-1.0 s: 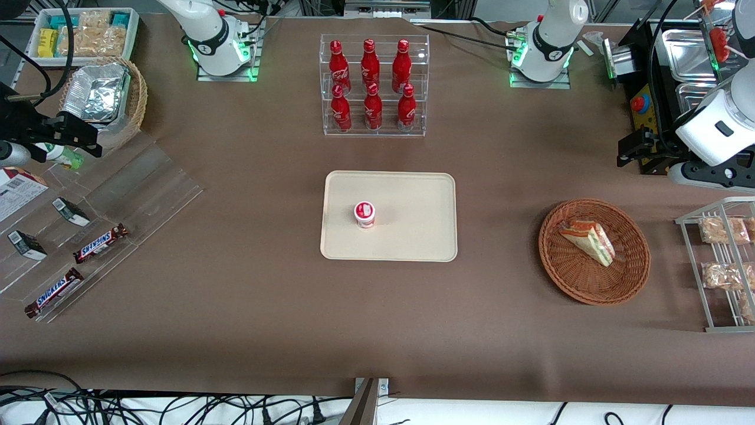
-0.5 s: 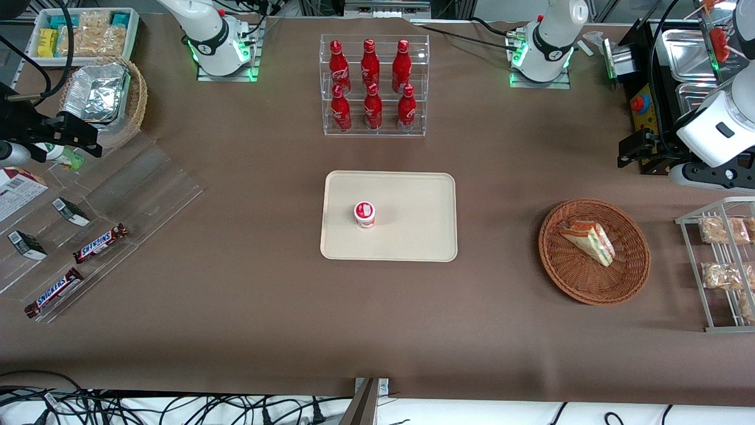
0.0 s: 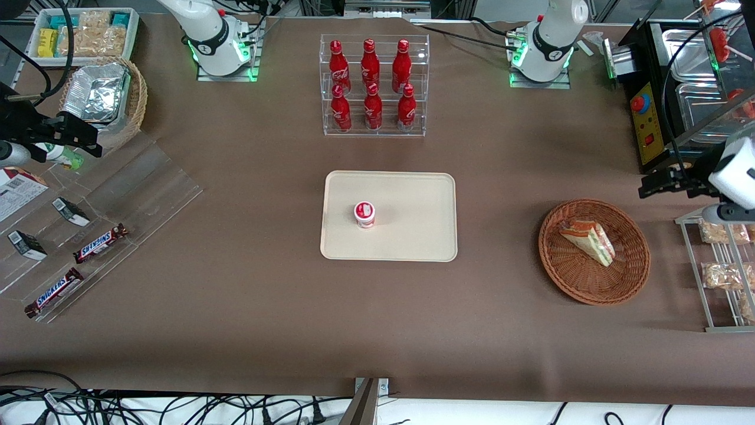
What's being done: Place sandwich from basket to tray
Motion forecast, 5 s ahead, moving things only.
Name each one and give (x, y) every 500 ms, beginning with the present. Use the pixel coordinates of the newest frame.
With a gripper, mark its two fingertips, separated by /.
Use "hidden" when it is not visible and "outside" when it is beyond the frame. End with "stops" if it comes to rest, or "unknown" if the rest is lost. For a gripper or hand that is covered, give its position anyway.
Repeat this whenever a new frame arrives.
wrapped triangular sandwich: (590, 241) (590, 241) (590, 241) (590, 241) (590, 241) (590, 241) (590, 241) (589, 233) (589, 224) (542, 213) (504, 203)
gripper: (642, 193)/(686, 193) (632, 225)/(670, 216) (614, 235)/(646, 220) (596, 244)/(621, 226) (591, 246)/(615, 228) (582, 247)/(605, 229) (583, 243)/(594, 234) (599, 239)/(607, 234) (591, 222)/(598, 218) (539, 206)/(546, 204) (498, 192)/(505, 191)

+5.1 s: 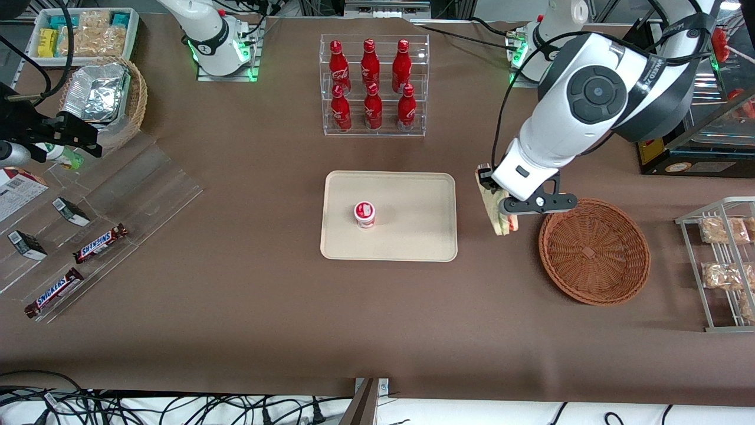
wrapped triangular sandwich: (497, 201) (472, 200) (446, 200) (438, 204) (430, 208) (425, 211) stops
gripper: (493, 190)/(501, 190) (473, 186)/(481, 187) (441, 184)/(448, 185) (427, 192)/(434, 193) (423, 200)/(429, 201) (422, 203)/(427, 204) (416, 202)/(433, 205) (420, 207)/(454, 210) (478, 223)/(517, 214) (521, 219)/(561, 208) (552, 205)/(595, 197)

